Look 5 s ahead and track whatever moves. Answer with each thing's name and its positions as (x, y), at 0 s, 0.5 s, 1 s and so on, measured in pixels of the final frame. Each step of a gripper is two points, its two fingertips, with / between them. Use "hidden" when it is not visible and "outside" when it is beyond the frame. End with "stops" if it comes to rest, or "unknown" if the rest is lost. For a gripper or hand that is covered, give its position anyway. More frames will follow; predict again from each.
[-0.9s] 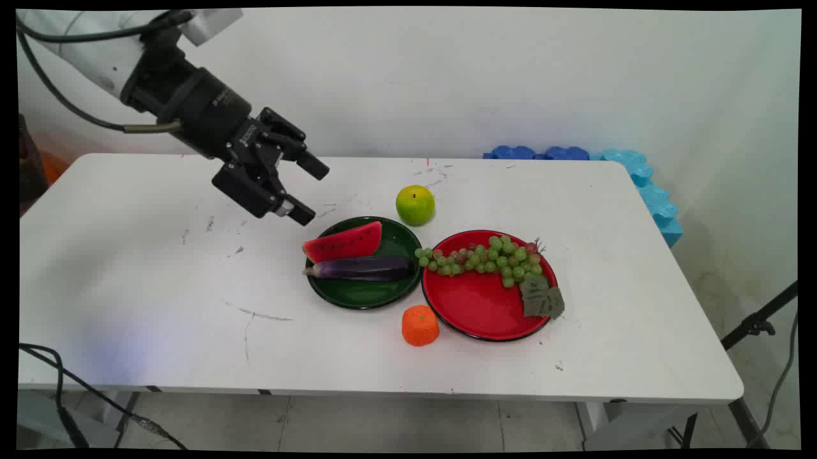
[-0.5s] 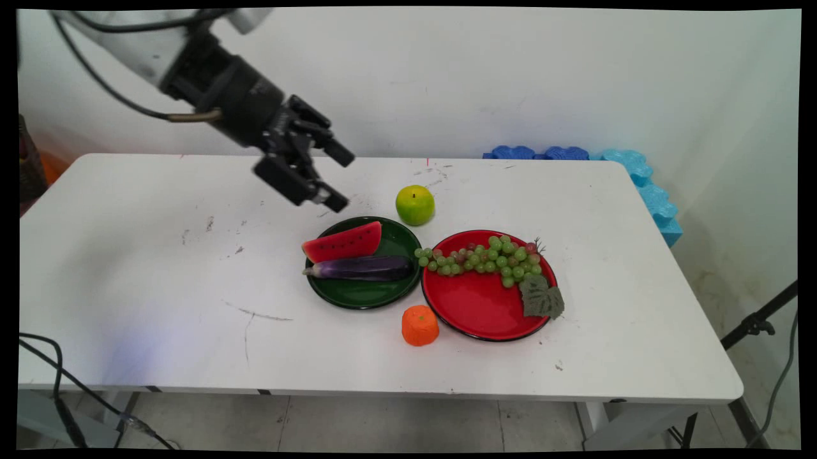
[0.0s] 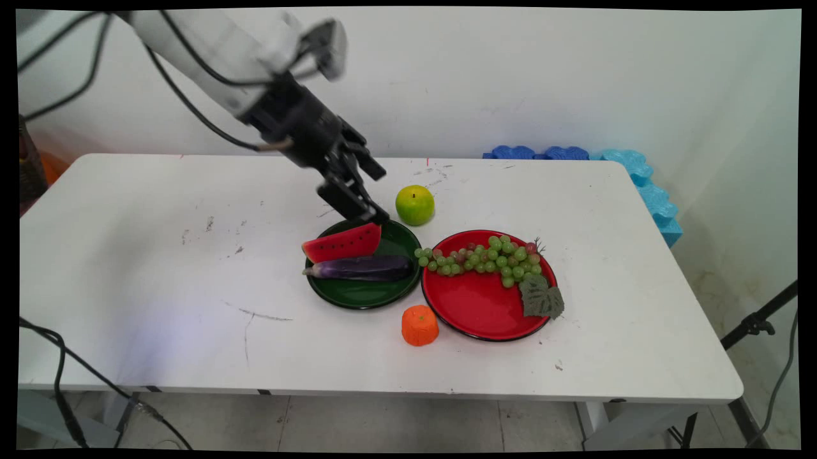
purple eggplant: (363, 268) (363, 268) (363, 268) (363, 268) (363, 268) (367, 260) (373, 274) (379, 300) (385, 326) (389, 345) (392, 357)
black two-finger gripper: (382, 175)/(383, 219) (382, 200)/(381, 240) (378, 229)/(379, 266) (378, 247)/(377, 279) (383, 256)/(383, 279) (389, 249)/(388, 270) (395, 263)/(394, 284) (402, 290)/(402, 312) (409, 317)/(409, 339) (412, 336)/(411, 360) (413, 349)/(412, 374)

